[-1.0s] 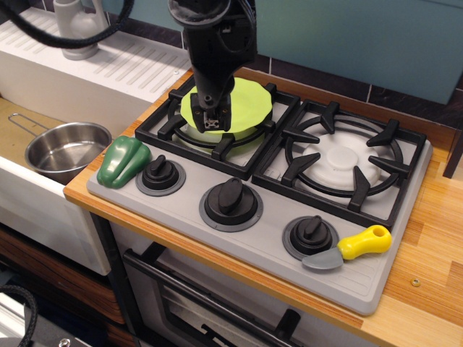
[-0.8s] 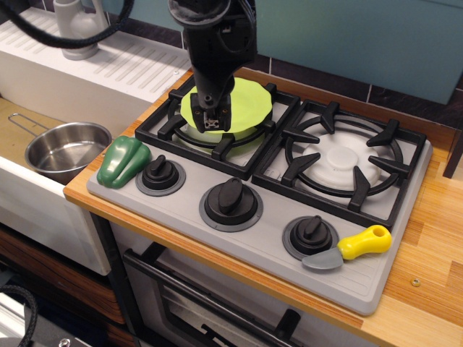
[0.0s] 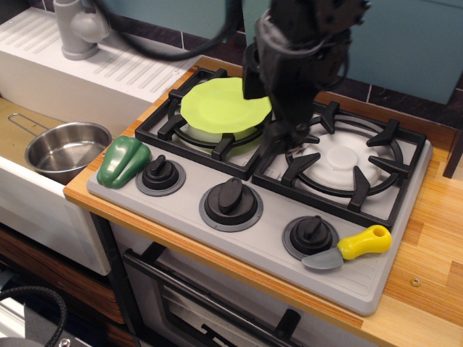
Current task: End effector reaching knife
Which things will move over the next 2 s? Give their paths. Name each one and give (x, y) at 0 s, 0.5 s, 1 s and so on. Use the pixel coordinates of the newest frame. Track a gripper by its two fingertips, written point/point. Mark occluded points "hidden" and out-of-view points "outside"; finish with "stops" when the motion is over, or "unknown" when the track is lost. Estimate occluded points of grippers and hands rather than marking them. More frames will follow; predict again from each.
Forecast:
black robot gripper: (262, 153)/(282, 150) (326, 188)/(346, 186) (360, 259)/(380, 260) (375, 283)/(393, 288) (387, 283)/(405, 291)

